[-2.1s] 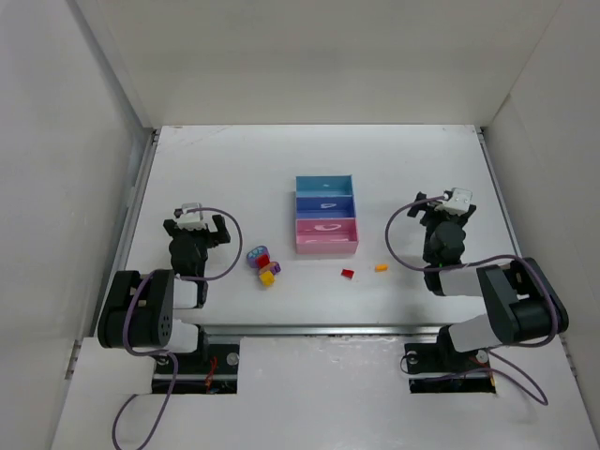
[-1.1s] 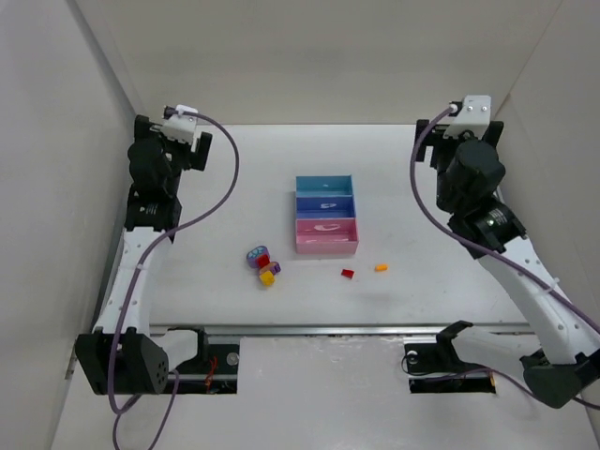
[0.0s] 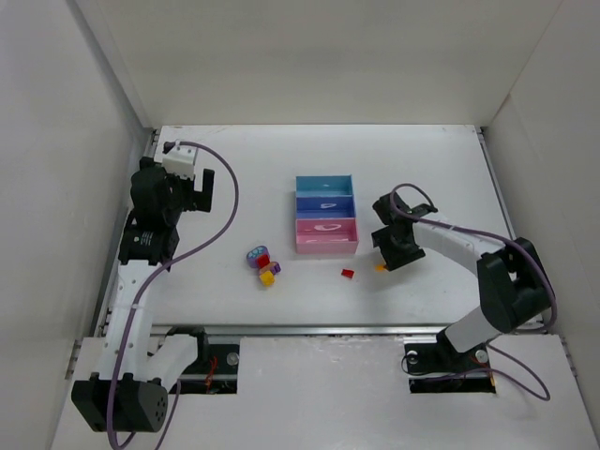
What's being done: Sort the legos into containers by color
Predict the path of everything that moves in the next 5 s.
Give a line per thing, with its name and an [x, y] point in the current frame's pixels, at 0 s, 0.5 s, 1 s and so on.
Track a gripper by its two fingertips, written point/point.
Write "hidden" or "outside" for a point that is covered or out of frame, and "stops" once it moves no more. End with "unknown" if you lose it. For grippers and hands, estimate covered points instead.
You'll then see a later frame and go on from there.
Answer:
robot's left gripper: [166, 177]/[206, 185] [164, 178]/[205, 185] [165, 178]/[206, 185] [166, 180]/[206, 187] [163, 178]/[203, 181] [188, 173]/[224, 179] [192, 171]/[227, 179] [191, 171]/[226, 180] [189, 172]/[225, 180] [197, 184]/[229, 204] [203, 198]/[229, 224]
robot's right gripper: [378, 248]/[387, 267] [381, 257]/[390, 274] [381, 262]/[391, 279] [383, 270]/[384, 272] [379, 198]/[382, 200] [333, 166]/[336, 167] [320, 180]/[326, 181] [312, 180]/[331, 182] [317, 232]/[343, 214] [339, 291]/[356, 267] [344, 291]/[356, 271]

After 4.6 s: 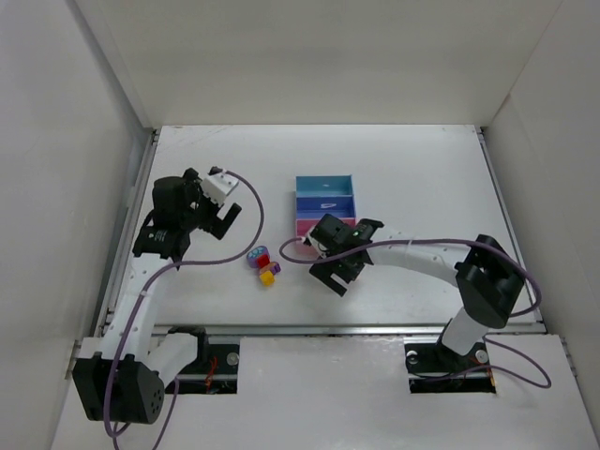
yellow lego brick: [267, 278] [267, 278] [267, 278] [267, 278] [267, 278] [267, 278] [267, 278] [267, 278] [269, 279] [288, 287] [286, 286]
purple lego with tan pattern: [271, 269] [271, 269] [271, 269] [271, 269] [271, 269] [271, 269] hidden hidden hidden hidden [284, 278]
round red lego: [262, 261] [262, 261] [262, 261] [262, 261] [262, 261] [262, 261] hidden hidden hidden hidden [275, 276]
purple oval lego with teal pattern: [257, 255] [257, 255] [257, 255] [257, 255] [257, 255] [257, 255] hidden hidden hidden hidden [269, 276]
robot's left gripper: [201, 192]/[230, 215] [203, 198]/[230, 224] [203, 198]/[230, 225] [199, 197]/[231, 216] [217, 190]/[244, 216] [245, 211]/[248, 246] [267, 225]/[256, 258] [268, 223]/[258, 256] [273, 227]/[259, 258] [280, 239]/[258, 265] [283, 240]/[264, 270]
robot's right gripper: [339, 290]/[356, 266] [344, 288]/[353, 271] [343, 279]/[344, 277] [308, 216]/[311, 211] [313, 206]/[317, 203] [311, 209]/[319, 202] [307, 211]/[319, 200] [309, 214]/[323, 202] [320, 193]/[340, 182] [326, 201]/[347, 190] [327, 203]/[348, 192]

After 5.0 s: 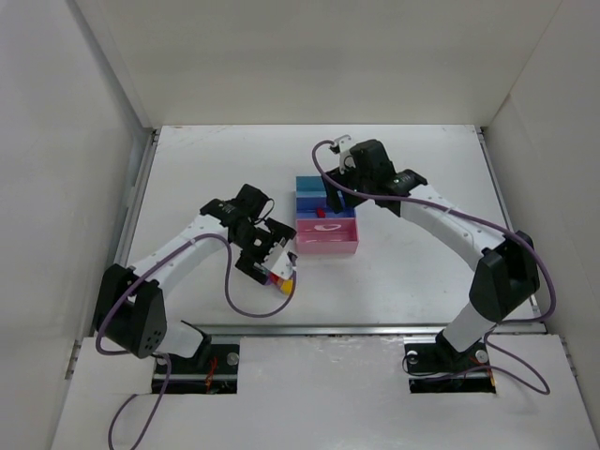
yellow lego brick: [286, 286] [286, 287] [286, 287] [288, 277] [293, 251] [297, 224] [297, 204] hidden hidden [315, 195] [320, 194]
purple lego with tan pattern: [284, 278] [283, 279] [282, 280] hidden hidden hidden hidden hidden hidden [306, 191] [312, 189]
robot's left gripper: [283, 240]/[264, 270] [284, 255]/[268, 285] [279, 254]/[267, 285] [277, 261]/[268, 281] [274, 250]/[271, 273] [268, 213]/[279, 236] [265, 194]/[279, 215] [265, 193]/[279, 215] [264, 193]/[278, 214] [260, 212]/[273, 232] [250, 253]/[261, 272]
robot's right gripper: [327, 203]/[348, 192] [327, 206]/[347, 195] [327, 208]/[347, 196] [326, 209]/[346, 198] [325, 206]/[347, 195] [310, 200]/[328, 193] [295, 210]/[312, 206] [294, 203]/[303, 201] [294, 202]/[301, 200] [316, 193]/[323, 192] [321, 198]/[328, 197]

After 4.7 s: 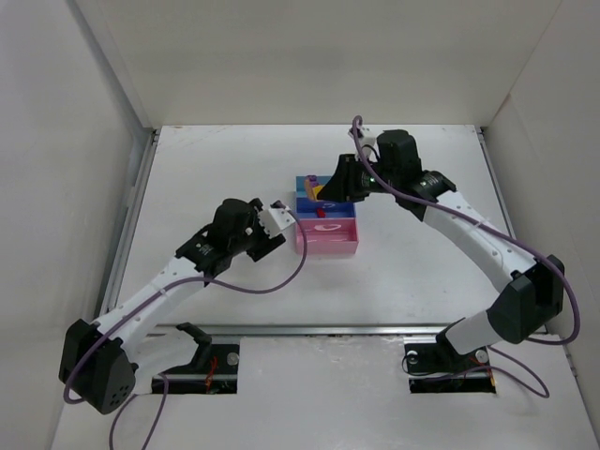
yellow lego brick: [320, 192] [321, 195] [322, 197] [318, 200] [311, 199] [312, 207] [309, 216] [311, 219] hidden hidden hidden
purple lego with tan pattern: [311, 188] [312, 190] [313, 193] [308, 197] [299, 196] [300, 204] [294, 210] [289, 213] [280, 211] [271, 208] [272, 209]
robot's left gripper: [256, 220]/[269, 240] [247, 263]/[257, 282] [249, 244]/[263, 274] [270, 183]/[291, 220] [294, 198]/[301, 231] [300, 198]/[302, 229] [302, 206]/[302, 220] [287, 212]/[289, 223] [276, 219]/[279, 228] [268, 210]/[273, 218] [269, 210]/[274, 218]
robot's right gripper: [318, 195]/[325, 194] [322, 198]/[329, 197] [323, 200]/[331, 199] [314, 206]/[320, 200] [310, 206]/[314, 197] [312, 214]/[315, 204] [306, 222]/[309, 211] [321, 216]/[326, 206] [327, 190]/[337, 184] [334, 173]/[345, 170] [335, 178]/[346, 176]

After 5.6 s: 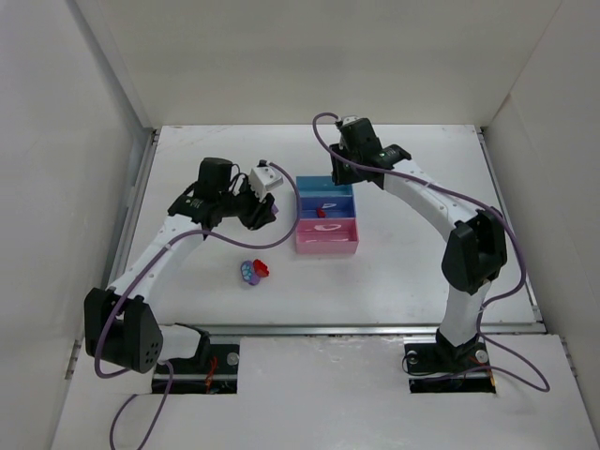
purple lego with tan pattern: [273, 207] [274, 207] [275, 206] [276, 207] [277, 207] hidden hidden [317, 237] stops
robot's left gripper: [270, 209]/[276, 217] [272, 208]/[277, 216] [272, 206]/[277, 214] [272, 205]/[277, 213] [274, 208]/[279, 216] [313, 217]/[316, 227] [326, 223]/[327, 233] [325, 211]/[328, 243] [279, 193]/[289, 228] [244, 251]/[251, 284] [250, 256]/[257, 287]
robot's right gripper: [335, 178]/[346, 176] [337, 177]/[347, 175] [331, 170]/[342, 168] [324, 185]/[333, 184] [320, 181]/[337, 180] [364, 161]/[383, 162] [372, 178]/[392, 179] [372, 177]/[391, 178] [357, 186]/[376, 184] [335, 197]/[353, 193] [335, 195]/[354, 191]

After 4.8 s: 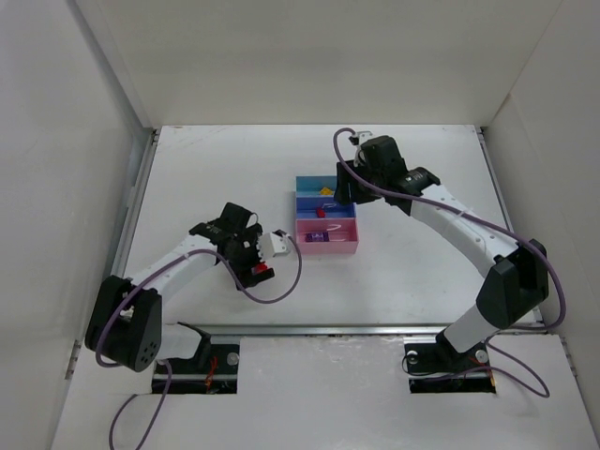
round red lego: [261, 268] [261, 266] hidden [279, 188] hidden hidden hidden hidden [313, 180] [332, 183] [330, 200]
purple oval lego with teal pattern: [249, 273] hidden hidden hidden hidden hidden hidden hidden [278, 181] hidden hidden
robot's left gripper: [248, 253]/[256, 284] [251, 263]/[256, 282] [251, 247]/[258, 267] [261, 190]/[271, 212] [268, 183]/[279, 205] [269, 183]/[279, 205] [267, 183]/[278, 205] [270, 186]/[280, 208] [250, 202]/[261, 221] stops
robot's right gripper: [335, 197]/[354, 193] [333, 193]/[352, 190] [321, 194]/[347, 187] [290, 192]/[305, 181] [275, 189]/[292, 181] [268, 191]/[285, 184] [268, 195]/[283, 190] [275, 198]/[289, 194] [325, 166]/[340, 167] [330, 194]/[350, 196] [322, 203]/[343, 202]

